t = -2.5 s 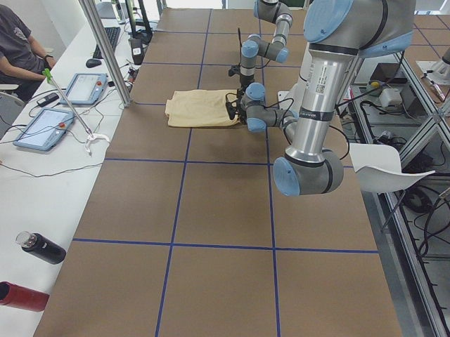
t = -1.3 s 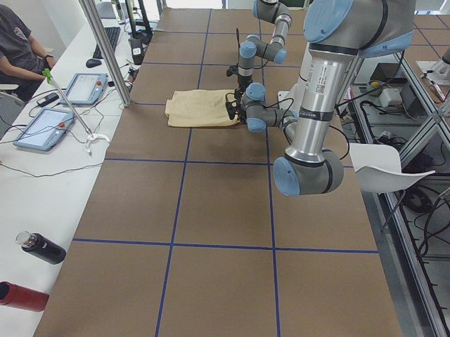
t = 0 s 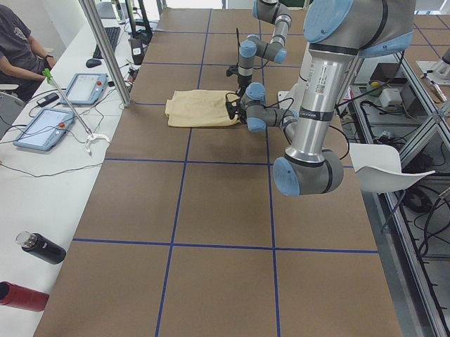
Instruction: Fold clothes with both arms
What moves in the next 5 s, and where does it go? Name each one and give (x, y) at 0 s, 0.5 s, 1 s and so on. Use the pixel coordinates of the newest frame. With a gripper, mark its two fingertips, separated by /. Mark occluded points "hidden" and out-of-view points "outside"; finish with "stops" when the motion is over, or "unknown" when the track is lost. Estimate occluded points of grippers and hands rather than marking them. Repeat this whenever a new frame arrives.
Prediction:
pale yellow shirt: (205, 109) (206, 108) (209, 108) (217, 108) (219, 108) (219, 109) (218, 109) (212, 111) (207, 112) (203, 112) (202, 112)
robot's left gripper: (239, 119)/(238, 118) (239, 118)/(238, 117) (241, 115)/(241, 115) (256, 112)/(256, 112) (264, 107)/(263, 107) (263, 107)/(263, 106) (248, 102)/(248, 102) (222, 101)/(222, 101) (201, 111)/(201, 110) (195, 117)/(194, 117) (193, 119)/(193, 118)
robot's right gripper: (242, 102)/(242, 101) (242, 101)/(243, 101) (245, 97)/(246, 96) (251, 96)/(252, 96) (253, 97)/(253, 96) (242, 92)/(242, 91) (229, 84)/(230, 84) (215, 84)/(216, 84) (197, 90)/(197, 89) (188, 94)/(188, 93) (187, 95)/(187, 95)

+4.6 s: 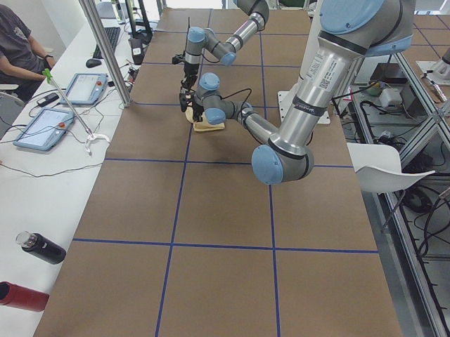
robot's left gripper: (194, 118)/(194, 118) (193, 118)/(193, 117) (193, 118)/(192, 116) (186, 128)/(183, 112) (181, 139)/(180, 122) (178, 148)/(177, 131) (178, 149)/(177, 132) (177, 150)/(176, 133) (175, 150)/(174, 133) (171, 150)/(171, 133) (168, 156)/(170, 138)
robot's right gripper: (187, 94)/(188, 94) (187, 95)/(187, 95) (186, 96)/(188, 95) (180, 92)/(188, 87) (194, 102)/(198, 95) (205, 111)/(204, 101) (201, 116)/(200, 105) (190, 116)/(189, 105) (180, 112)/(180, 101) (177, 105)/(177, 95) (179, 85)/(180, 76)

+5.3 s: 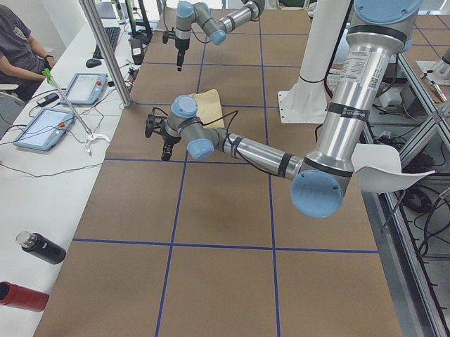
robot's left gripper: (164, 158)/(167, 140) (160, 169)/(166, 150) (162, 181)/(168, 162) (157, 194)/(167, 176) (149, 213)/(164, 196) (159, 226)/(175, 207) (180, 244)/(192, 221) (183, 246)/(195, 223) stops
robot's right gripper: (180, 72)/(182, 63) (186, 56)/(187, 48) (190, 45)/(192, 38) (194, 28)/(196, 21) (205, 14)/(204, 6) (219, 10)/(217, 3) (226, 10)/(225, 5) (229, 8)/(229, 3) (228, 4)/outside (225, 3)/outside (224, 3)/outside

